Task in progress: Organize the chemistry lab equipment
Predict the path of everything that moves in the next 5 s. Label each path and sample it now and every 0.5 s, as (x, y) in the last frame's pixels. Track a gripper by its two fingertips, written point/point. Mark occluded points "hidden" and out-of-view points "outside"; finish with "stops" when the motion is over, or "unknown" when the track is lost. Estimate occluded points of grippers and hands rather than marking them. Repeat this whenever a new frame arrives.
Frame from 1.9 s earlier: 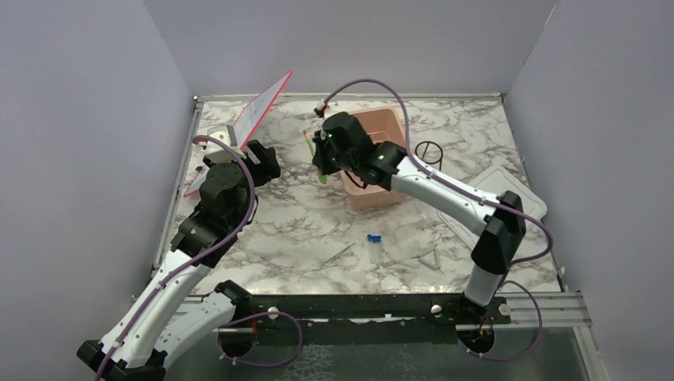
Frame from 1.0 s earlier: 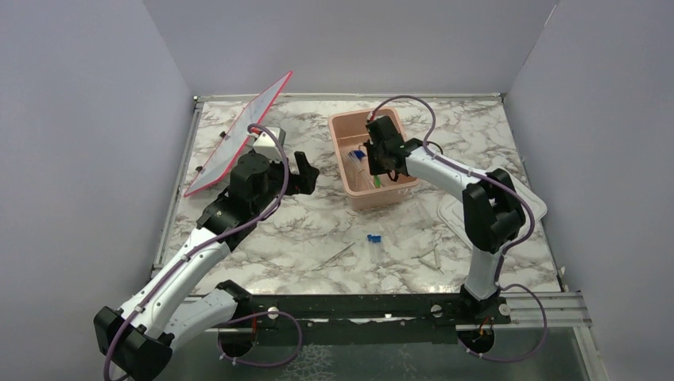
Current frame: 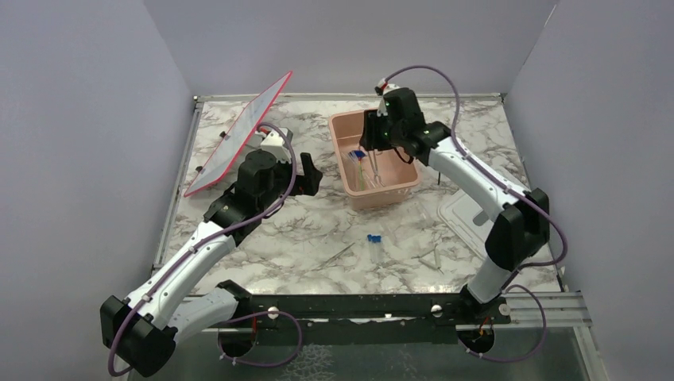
black wire tripod stand: (429, 159) (429, 159) (429, 159) (431, 159) (435, 139) (404, 103) (375, 135) (365, 146) stops
robot's right gripper: (362, 142)/(375, 140) (432, 125)/(449, 130) (434, 153)/(445, 156) (441, 161)/(444, 162) (451, 143)/(454, 144) (421, 96)/(424, 96) (384, 122)/(386, 121) (374, 132)/(376, 130) (373, 131)/(375, 130) (371, 135)/(376, 128) (372, 116)/(384, 108)

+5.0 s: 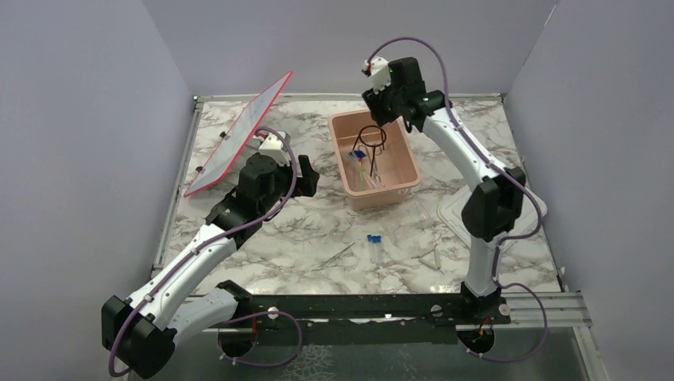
white clay triangle: (429, 257) (429, 257) (429, 257) (429, 257) (429, 257) (429, 256) (433, 243) (447, 203) (400, 157) (366, 174) (374, 174)
robot's left gripper: (289, 171)/(318, 174) (296, 172)/(324, 176) (306, 184)/(331, 189) stops
robot's right gripper: (372, 117)/(384, 108) (417, 160)/(434, 159) (438, 219)/(454, 224) (437, 238)/(451, 248) (437, 246)/(445, 253) (434, 252)/(440, 257) (440, 247)/(440, 247) (459, 190)/(459, 190) (398, 145)/(398, 145) (364, 166)/(364, 166) (369, 174)/(369, 174)

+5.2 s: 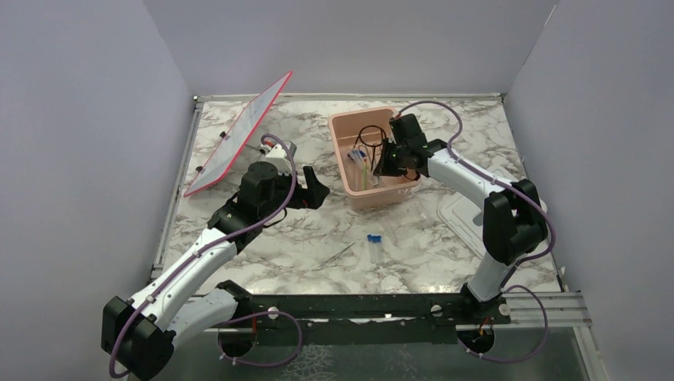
metal tweezers: (338, 254) (338, 254) (338, 254) (338, 254) (338, 254) hidden hidden hidden (361, 177) stops
robot's left gripper: (304, 186)/(329, 189) (306, 193)/(329, 196) (327, 229)/(345, 233) (327, 254)/(344, 262) (337, 256)/(338, 256) (348, 240)/(348, 240) (359, 159)/(359, 159) (360, 147)/(360, 147) (352, 157)/(352, 157) (349, 156)/(355, 156) (342, 139)/(362, 138)
robot's right gripper: (377, 173)/(377, 173) (380, 165)/(388, 166) (390, 175)/(399, 175) (396, 190)/(404, 192) (396, 193)/(404, 194) (398, 192)/(406, 193) (404, 187)/(412, 189) (405, 189)/(413, 191) (403, 196)/(411, 198) (403, 197)/(411, 199) (399, 202)/(408, 203)

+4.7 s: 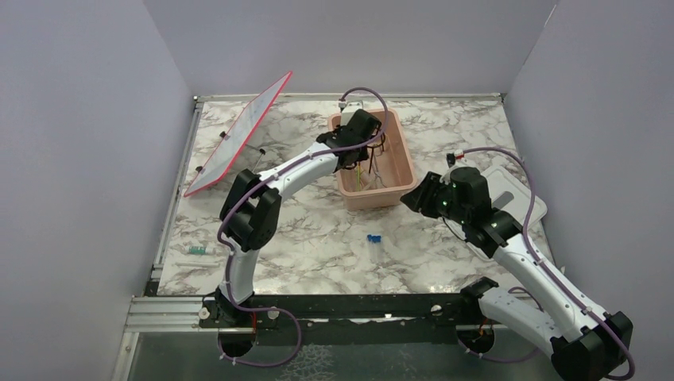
blue-capped test tube: (379, 248) (379, 248) (379, 248) (379, 248) (379, 248) (379, 248) (373, 218) (365, 189) (363, 185) (362, 186) hidden
robot's left gripper: (349, 152)/(358, 151) (329, 139)/(353, 138) (308, 188)/(331, 189) (311, 193)/(330, 195) (315, 194)/(335, 195) (316, 204)/(335, 205) (320, 196)/(341, 200) (349, 192)/(361, 201) (359, 196)/(362, 200) (358, 199)/(359, 201) (354, 201)/(355, 203)
robot's right gripper: (402, 197)/(411, 200) (397, 206)/(406, 207) (376, 227)/(383, 226) (381, 246)/(386, 246) (378, 248)/(383, 247) (378, 247)/(381, 247) (372, 218)/(375, 218) (360, 185)/(362, 185) (356, 187)/(358, 187) (351, 180)/(361, 180) (358, 173)/(369, 174)

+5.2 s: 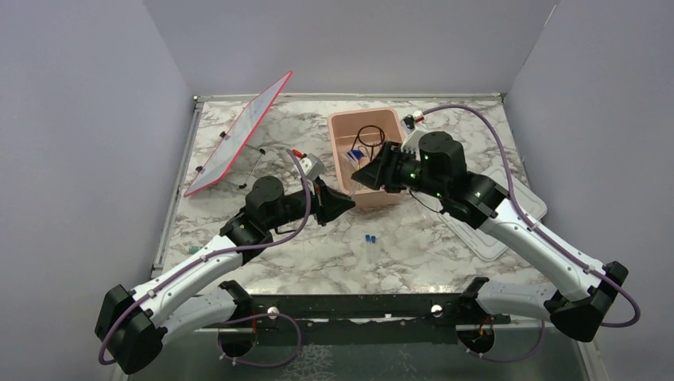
white clay triangle: hidden hidden hidden hidden (375, 179) (374, 176) (374, 168) stops
metal tweezers: hidden hidden hidden hidden (363, 178) (362, 174) (363, 167) stops
pink plastic bin: (372, 158) (372, 158) (372, 158) (372, 158) (372, 158) (370, 154) (370, 147) stops
robot's left gripper: (354, 200)/(355, 202) (353, 200)/(355, 202) (353, 202)/(354, 204) (349, 197)/(356, 205) (336, 190)/(354, 196) (342, 200)/(354, 202) (348, 183)/(357, 184) (342, 190)/(357, 190) (339, 188)/(355, 189) stops
robot's right gripper: (354, 175)/(365, 176) (355, 178)/(359, 179) (355, 179)/(360, 179) (359, 180)/(361, 180) (388, 192)/(391, 191) (393, 189)/(396, 189) (391, 178)/(394, 178) (387, 196)/(390, 196) (391, 205)/(394, 204) (391, 207)/(394, 206) (390, 197)/(393, 197)

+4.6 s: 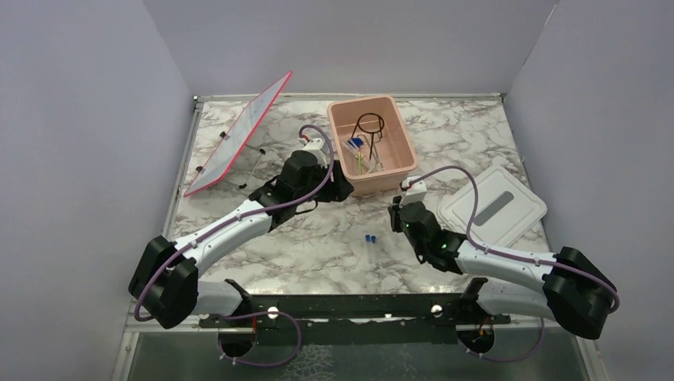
robot's left gripper: (337, 186)/(353, 188) (336, 187)/(351, 188) (334, 186)/(351, 187) (332, 189)/(349, 190) (330, 197)/(348, 198) (330, 198)/(348, 199) (330, 199)/(348, 200) (330, 200)/(348, 201) (329, 200)/(347, 201) stops
robot's right gripper: (391, 206)/(393, 205) (390, 197)/(392, 197) (383, 203)/(394, 202) (384, 190)/(397, 190) (390, 206)/(399, 206) (385, 195)/(396, 195) (386, 197)/(393, 197) (387, 200)/(392, 200) (389, 202)/(394, 202) (387, 201)/(397, 200) (386, 223)/(396, 223)

